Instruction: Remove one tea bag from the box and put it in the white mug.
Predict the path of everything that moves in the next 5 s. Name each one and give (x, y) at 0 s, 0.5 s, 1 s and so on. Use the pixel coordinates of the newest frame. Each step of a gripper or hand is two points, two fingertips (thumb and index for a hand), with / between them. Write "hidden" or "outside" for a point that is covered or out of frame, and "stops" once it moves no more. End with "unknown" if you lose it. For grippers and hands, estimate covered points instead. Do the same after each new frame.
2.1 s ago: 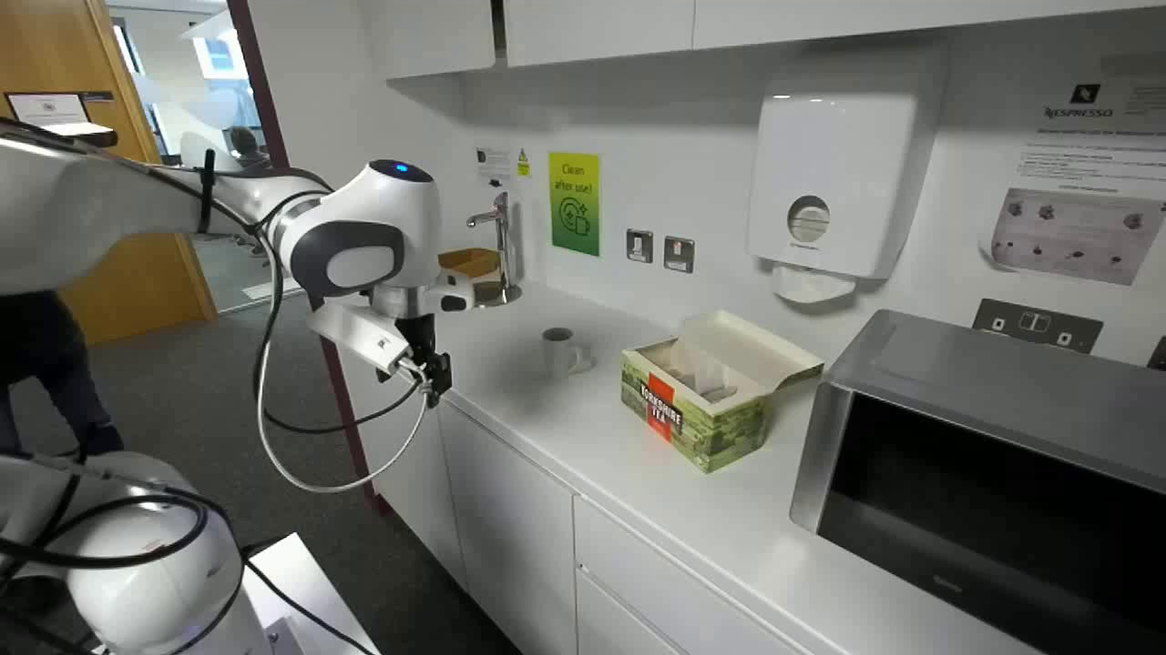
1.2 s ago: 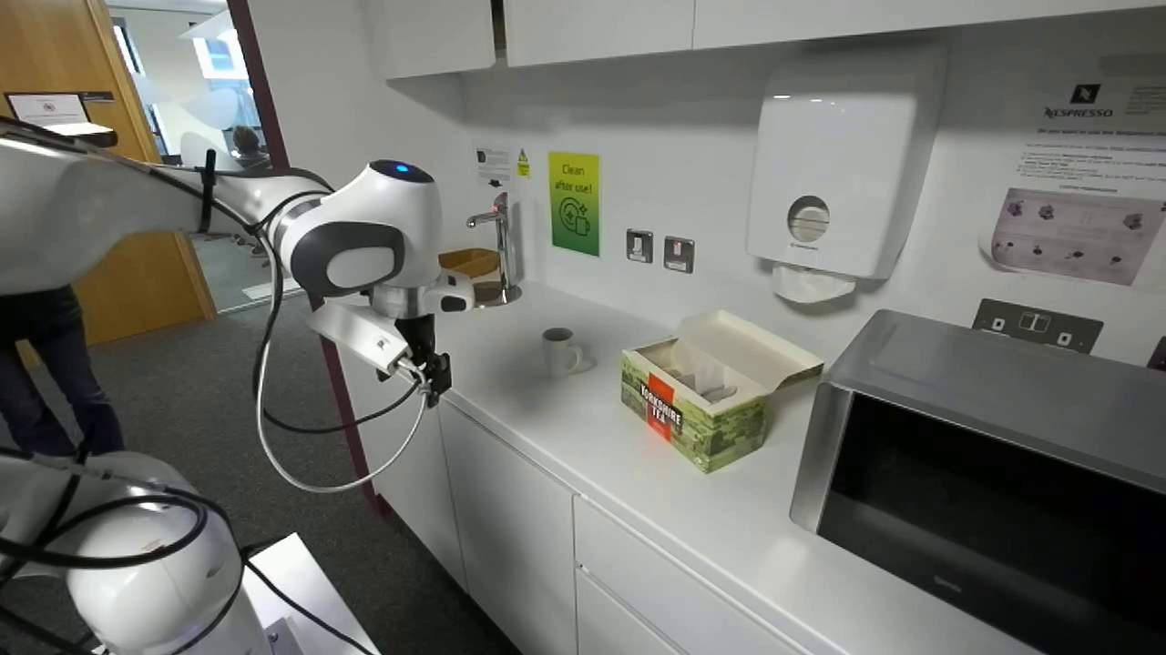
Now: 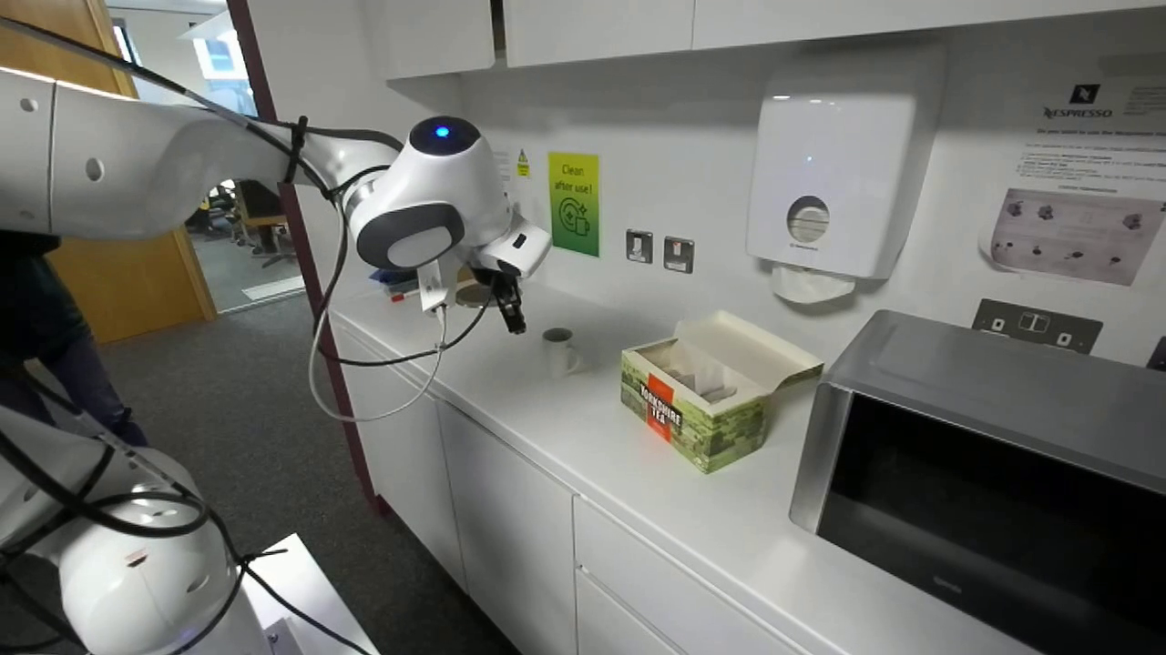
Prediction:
black smartphone: hidden hidden hidden hidden hidden hidden hidden hidden hidden (98, 161) (180, 175)
human hand on the left: outside outside outside outside outside outside outside outside outside (82, 182)/(108, 179) (162, 182)/(193, 184)
human hand on the right: outside outside outside outside outside outside outside outside outside (118, 172)/(98, 183) (199, 180)/(182, 193)
gripper: (522, 331)/(510, 289) (524, 330)/(513, 288) (566, 322)/(558, 278) (633, 335)/(635, 295) (628, 322)/(630, 289) (628, 325)/(631, 291) (645, 325)/(647, 293) (659, 343)/(652, 319) (707, 333)/(678, 322) (716, 329)/(684, 319) (716, 329)/(684, 318)

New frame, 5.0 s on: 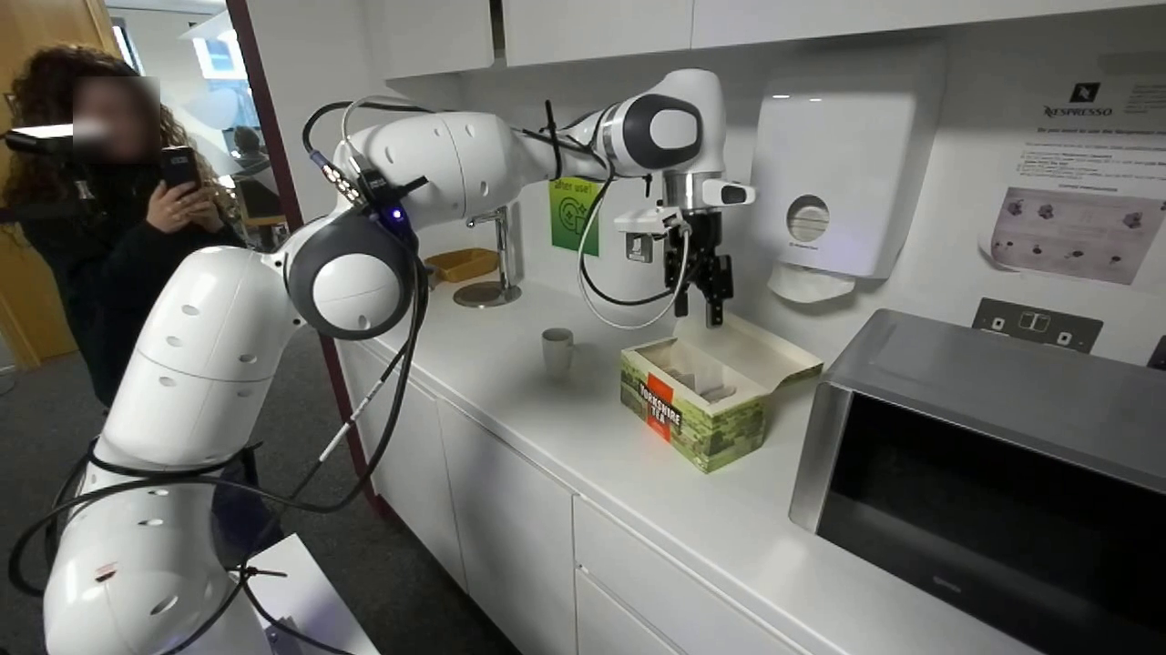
white tea bag: (716, 393) (716, 393) (716, 393) (716, 393) (716, 393) (716, 393) (716, 393) (716, 394) (716, 393) (716, 386) (706, 371)
black smartphone: (180, 175) (255, 180) (319, 185) (349, 193) stops
human hand on the left: (162, 182)/(193, 184) (237, 189)/(266, 192) (301, 197)/(329, 201) (331, 205)/(356, 208) stops
human hand on the right: (199, 180)/(182, 193) (270, 189)/(255, 203) (332, 194)/(324, 210) (360, 203)/(349, 217) stops
gripper: (716, 329)/(684, 318) (715, 331)/(683, 320) (706, 353)/(675, 341) (712, 371)/(681, 358) (705, 375)/(676, 361) (707, 381)/(678, 367) (718, 379)/(689, 365) (721, 389)/(692, 374) (724, 395)/(706, 384) (721, 380)/(720, 380) (722, 379)/(721, 379)

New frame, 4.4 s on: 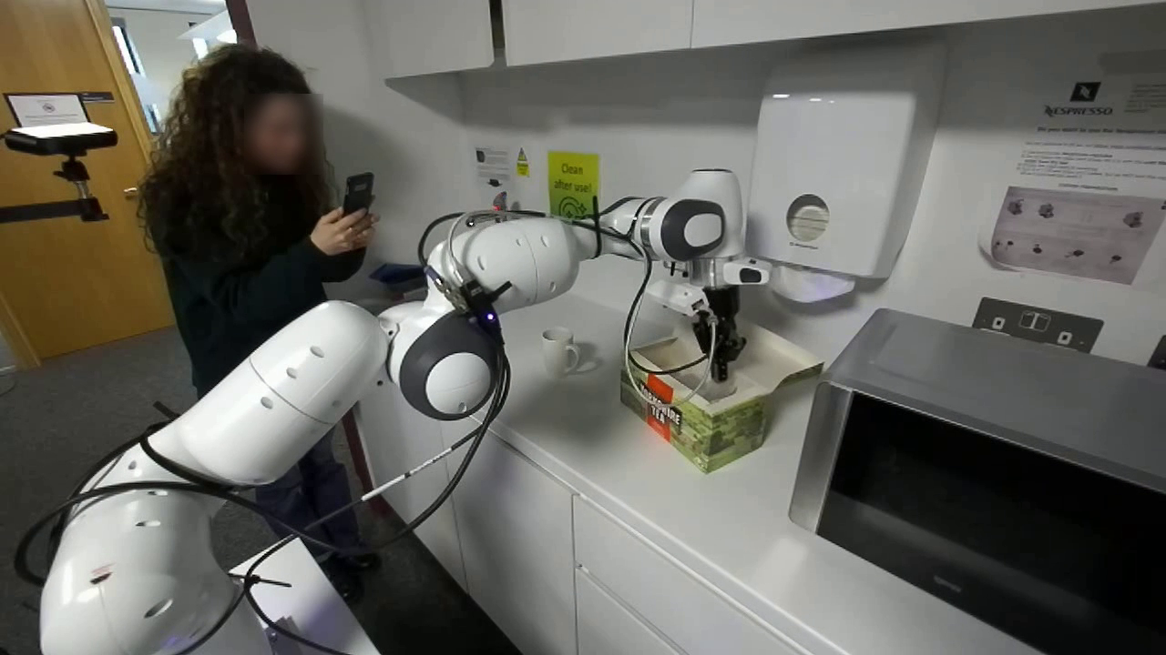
white tea bag: (718, 389) (708, 374) (698, 359) (685, 345) (658, 334) (630, 322) (608, 318) (590, 320) (573, 322) (565, 320) (560, 319)
black smartphone: (357, 196) (354, 196) (351, 195) (346, 194) (336, 192) (327, 190) (325, 190) (331, 192) stops
human hand on the left: (339, 209)/(364, 211) (336, 209)/(362, 210) (332, 208)/(359, 210) (328, 207)/(355, 209) (318, 204)/(346, 207) (309, 201)/(336, 205) (307, 201)/(334, 204) (311, 202)/(337, 205) stops
human hand on the right: (370, 209)/(359, 222) (367, 209)/(356, 221) (363, 208)/(354, 221) (359, 207)/(350, 220) (349, 204)/(340, 217) (340, 201)/(331, 214) (338, 201)/(328, 214) (342, 202)/(332, 215) stops
gripper: (722, 383)/(718, 381) (722, 379)/(721, 379) (709, 361)/(709, 361) (685, 330)/(685, 330) (665, 303)/(665, 303) (636, 302)/(635, 302) (599, 303)/(599, 303) (582, 307)/(582, 307) (572, 309)/(571, 309) (562, 307)/(561, 307) (556, 306)/(556, 306)

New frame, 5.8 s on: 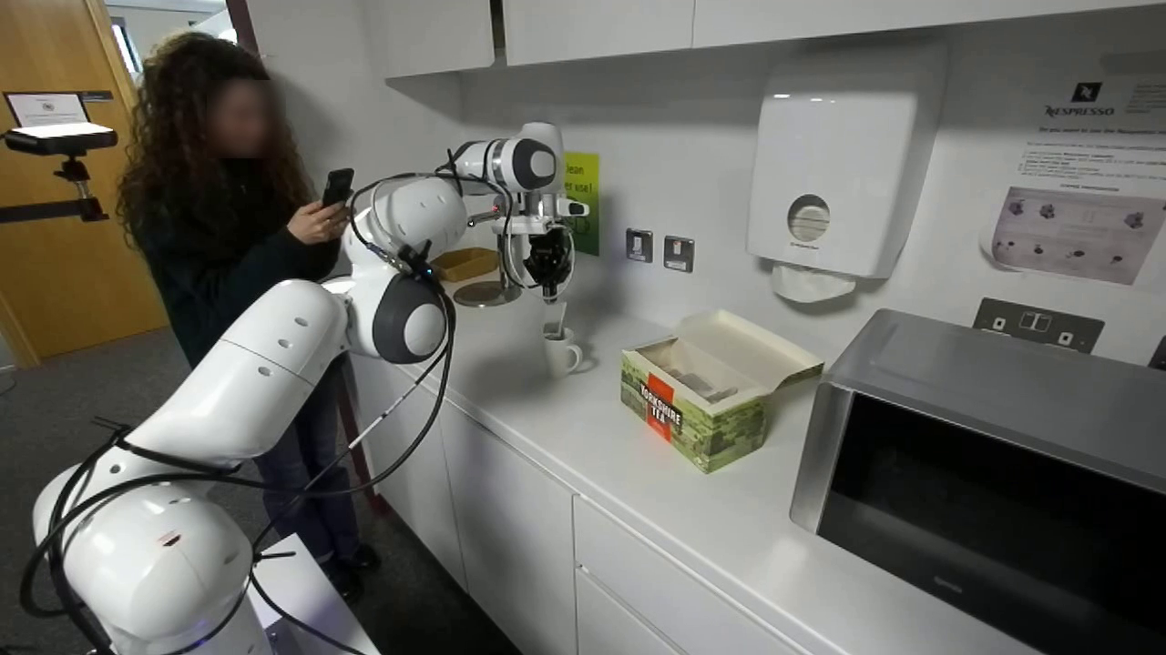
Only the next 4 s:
white tea bag: (554, 318) (552, 319) (555, 325) (557, 338) (557, 345) hidden hidden hidden hidden
black smartphone: (337, 191) (337, 191) (337, 191) (339, 193) (339, 193) (337, 192) (326, 193) (264, 185) (206, 169)
human hand on the left: (317, 204)/(343, 206) (317, 204)/(343, 206) (317, 204)/(344, 206) (319, 204)/(346, 207) (319, 204)/(346, 207) (317, 203)/(343, 205) (308, 204)/(335, 206) (248, 192)/(275, 194) (189, 175)/(217, 176)
human hand on the right: (346, 204)/(337, 217) (346, 204)/(337, 217) (348, 204)/(337, 217) (350, 204)/(339, 217) (350, 204)/(339, 217) (349, 203)/(338, 216) (339, 204)/(330, 217) (207, 151)/(194, 141) (219, 176)/(208, 189)
gripper: (551, 305)/(551, 304) (549, 304)/(549, 304) (552, 310)/(552, 310) (558, 324)/(558, 324) (560, 333)/(559, 333) (560, 340)/(560, 340) (561, 348)/(561, 348) (561, 348)/(560, 348) (571, 337)/(552, 336)

